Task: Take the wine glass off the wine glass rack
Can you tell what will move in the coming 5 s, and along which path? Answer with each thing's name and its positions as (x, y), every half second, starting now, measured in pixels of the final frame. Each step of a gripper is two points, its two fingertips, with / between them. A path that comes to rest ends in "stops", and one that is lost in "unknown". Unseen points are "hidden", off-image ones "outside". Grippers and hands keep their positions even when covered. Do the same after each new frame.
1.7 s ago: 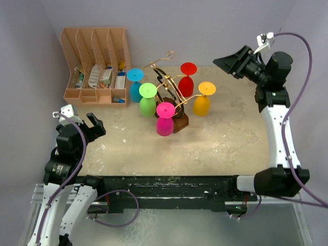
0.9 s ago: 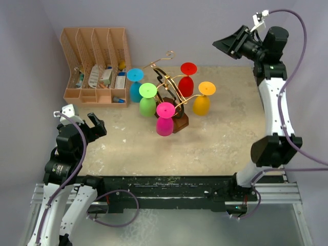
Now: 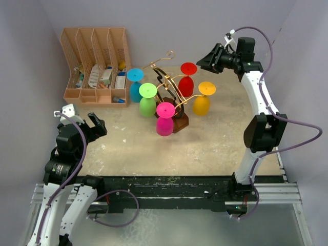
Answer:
red wine glass: (187, 80) (187, 80) (187, 80) (190, 77) (189, 77) (182, 76) (177, 65) (176, 57) (186, 64) (206, 83) (189, 97)
robot's left gripper: (84, 127)/(103, 121) (84, 127)/(103, 121) (84, 127)/(103, 121) (84, 127)/(103, 121) (84, 127)/(103, 121) (84, 127)/(103, 120) (84, 127)/(103, 120) (84, 127)/(103, 120) (85, 126)/(104, 120) (106, 125)/(121, 124) (107, 125)/(121, 127)
robot's right gripper: (197, 64)/(201, 67) (192, 68)/(196, 71) (192, 69)/(194, 70) (193, 66)/(194, 66) (192, 67)/(192, 67) (187, 67)/(187, 67) (182, 59)/(182, 59) (182, 53)/(182, 53) (196, 48)/(196, 48) (197, 98)/(197, 98) (168, 131)/(168, 131)

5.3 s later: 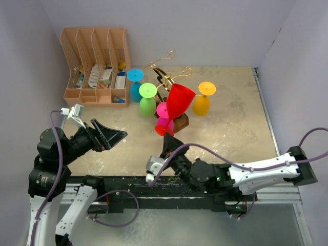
red wine glass: (176, 106) (162, 116) (152, 123) (142, 129) (145, 134) (146, 125) (148, 121) (148, 130) (149, 132) (151, 130) (152, 129)
robot's left gripper: (117, 133)/(126, 132) (124, 136)/(129, 132) (131, 137)/(133, 131) (134, 142)/(134, 139) (135, 141)/(135, 141) (139, 133)/(139, 133) (140, 129)/(140, 129) (137, 133)/(137, 133) stops
robot's right gripper: (164, 133)/(164, 133) (149, 145)/(149, 145) (143, 149)/(143, 149) (134, 152)/(134, 152) (135, 152)/(135, 151) (157, 150)/(163, 144) (177, 124)/(193, 114) (217, 49)/(239, 48) (192, 46)/(210, 39) (174, 116)/(179, 109) (168, 122)/(173, 115)

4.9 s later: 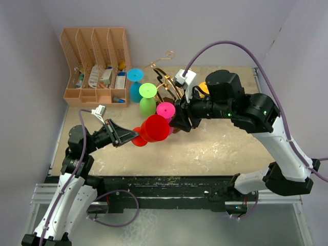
red wine glass: (152, 130) (154, 128) (161, 105) (228, 68) (243, 83) (237, 95) (233, 97) stops
robot's left gripper: (138, 133)/(138, 133) (138, 132)/(138, 132) (136, 130)/(138, 128) (134, 128)/(138, 127) (130, 128)/(136, 129) (129, 131)/(135, 132) stops
robot's right gripper: (170, 122)/(174, 115) (164, 119)/(166, 116) (176, 94)/(176, 94) (253, 64)/(253, 64) (256, 89)/(256, 89) (249, 95)/(249, 95) (245, 96)/(245, 96) (245, 92)/(245, 92) (244, 94)/(245, 95) (242, 92)/(247, 94) (232, 74)/(240, 78)

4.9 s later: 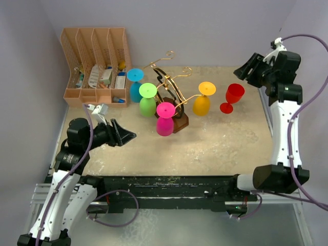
yellow wine glass: (203, 99) (203, 99) (202, 98) (202, 98) (202, 97) (203, 96) (205, 94) (205, 94) (208, 96) (202, 97) (194, 87)
robot's right gripper: (235, 72)/(245, 76) (216, 85)/(219, 89) (211, 86)/(214, 90) (211, 85)/(214, 88) (207, 84)/(210, 87) (205, 83)/(207, 85) (203, 83)/(203, 83) (206, 81)/(206, 81) (210, 86)/(210, 86) (204, 87)/(204, 87) (198, 77)/(198, 77)

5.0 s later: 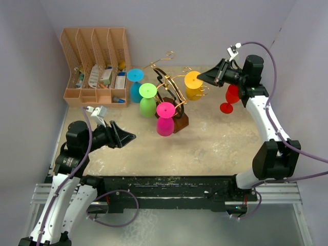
yellow wine glass: (194, 86) (193, 75) (190, 71) (196, 81) (186, 89) (167, 97) (154, 103) (151, 109) (150, 114) (151, 114) (154, 121)
robot's left gripper: (128, 134)/(135, 135) (128, 134)/(135, 135) (127, 134)/(135, 135) (128, 126)/(133, 127) (134, 127)/(136, 122) (137, 129)/(138, 122) (138, 129)/(138, 123) (139, 128)/(139, 128) stops
robot's right gripper: (198, 77)/(198, 77) (199, 65)/(199, 65) (199, 63)/(199, 63) (201, 106)/(201, 106) (164, 125)/(164, 125) (153, 128)/(153, 128) (144, 132)/(144, 132) (139, 135)/(139, 135) (147, 140)/(150, 134) (184, 102)/(196, 93) (173, 86)/(184, 78)

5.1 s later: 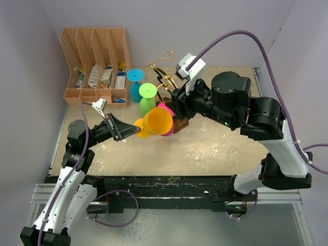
yellow wine glass: (155, 122) (156, 126) (158, 121) (195, 105) (228, 103) (217, 120) (221, 114) (230, 115) (239, 112) stops
robot's left gripper: (139, 128)/(139, 128) (139, 131)/(139, 131) (139, 128)/(139, 128) (138, 128)/(140, 126) (138, 128)/(141, 127) (133, 129)/(138, 129) (131, 131)/(136, 131) stops
robot's right gripper: (166, 100)/(175, 91) (165, 119)/(171, 111) (171, 109)/(171, 109) (203, 94)/(203, 94) (242, 102)/(242, 102) (230, 118)/(230, 118) (231, 114)/(231, 114) (241, 117)/(241, 117) (253, 113)/(253, 113) (252, 114)/(252, 114) (246, 109)/(254, 117)

